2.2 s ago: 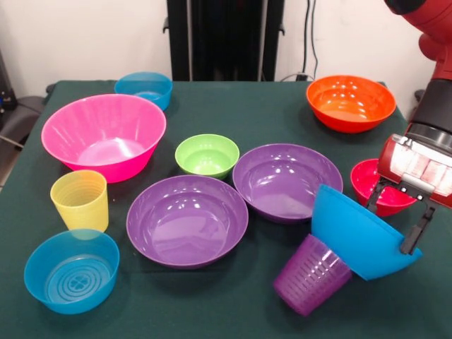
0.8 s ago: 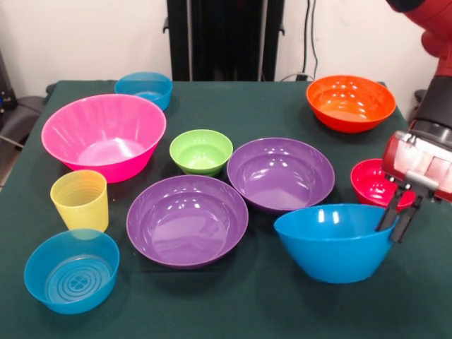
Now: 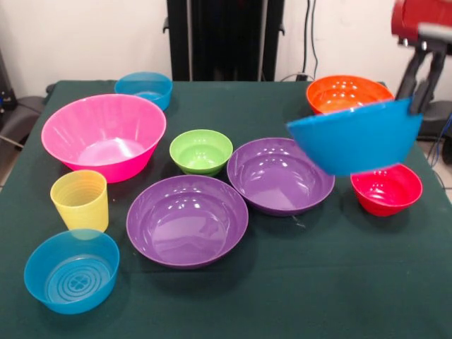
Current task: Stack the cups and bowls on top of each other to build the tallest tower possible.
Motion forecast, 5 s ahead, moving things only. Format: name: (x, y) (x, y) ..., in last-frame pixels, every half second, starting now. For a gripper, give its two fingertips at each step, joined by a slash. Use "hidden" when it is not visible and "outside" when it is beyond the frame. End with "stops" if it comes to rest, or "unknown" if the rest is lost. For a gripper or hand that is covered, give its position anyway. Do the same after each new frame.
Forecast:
large blue bowl: (357, 137) (343, 107) (327, 137) (325, 151) (324, 152) (326, 166) (355, 171) (290, 184) (257, 122) (285, 122) (293, 127)
gripper: (409, 108)/(409, 108) (390, 78)/(390, 78) (391, 107)/(391, 107) (386, 118)/(386, 118) (385, 119)/(385, 119) (390, 131)/(390, 131) (420, 124)/(420, 124) (324, 156)/(324, 156) (292, 125)/(292, 125) (326, 123)/(326, 123) (331, 124)/(331, 124)

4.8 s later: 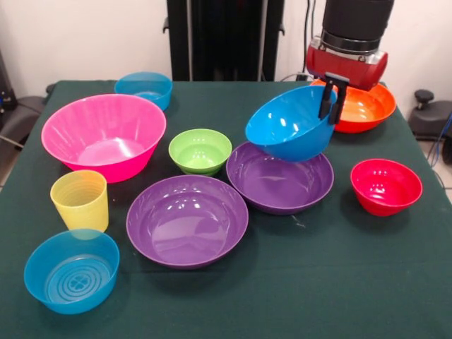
large blue bowl: (292, 124) (295, 132) (296, 134) (298, 134) (295, 140) (293, 149) (282, 168) (289, 172) stops
gripper: (329, 123)/(329, 123) (335, 128)/(335, 128) (337, 130)/(337, 130) (340, 130)/(340, 130) (341, 132)/(341, 132) (342, 135)/(342, 135) (330, 133)/(325, 132) (343, 136)/(312, 128) (342, 136)/(311, 128) (334, 137)/(303, 129) (330, 137)/(299, 128)

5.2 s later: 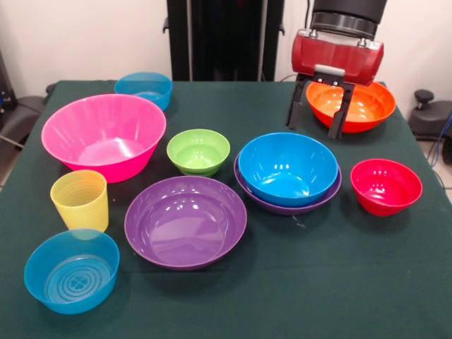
gripper: (331, 138)/(299, 130) (317, 149)/(286, 142) (307, 150)/(277, 144) (324, 150)/(293, 144) (353, 144)/(320, 140) (353, 155)/(320, 151) (348, 170)/(315, 166) (347, 169)/(314, 165) (322, 172)/(285, 169) (273, 176)/(234, 172) (281, 190)/(242, 188)

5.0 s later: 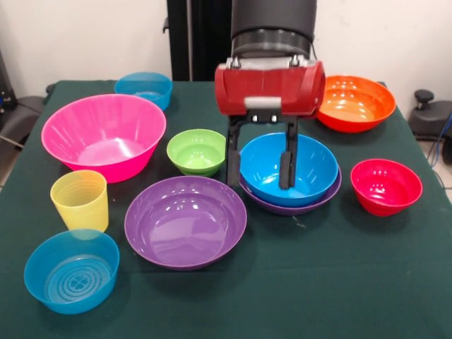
gripper: (281, 191)/(242, 188) (279, 215)/(247, 210) (297, 222)/(266, 217) (330, 218)/(298, 214) (341, 203)/(306, 199) (338, 160)/(296, 156) (312, 138)/(266, 128) (328, 156)/(286, 140) (270, 163)/(230, 144) (229, 147)/(186, 124) (228, 145)/(184, 122)

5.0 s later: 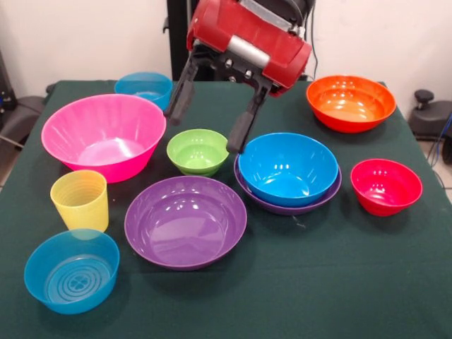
gripper: (228, 145)/(184, 122) (192, 177)/(146, 159) (192, 184)/(147, 166) (214, 205)/(169, 192) (180, 261)/(144, 254) (225, 270)/(193, 265) (284, 273)/(249, 271) (308, 271)/(271, 271) (315, 251)/(278, 250) (305, 232)/(268, 229) (274, 220)/(238, 215)

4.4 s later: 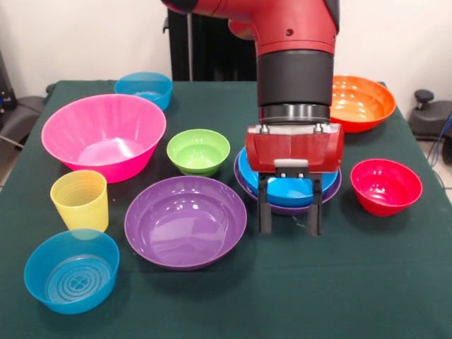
gripper: (310, 235)/(273, 232) (279, 222)/(244, 217) (249, 213)/(215, 206) (242, 216)/(210, 207) (261, 234)/(231, 224) (263, 243)/(235, 233) (240, 242)/(212, 232) (219, 238)/(192, 228) (214, 238)/(187, 228) (200, 233)/(200, 233) (201, 232)/(200, 232)

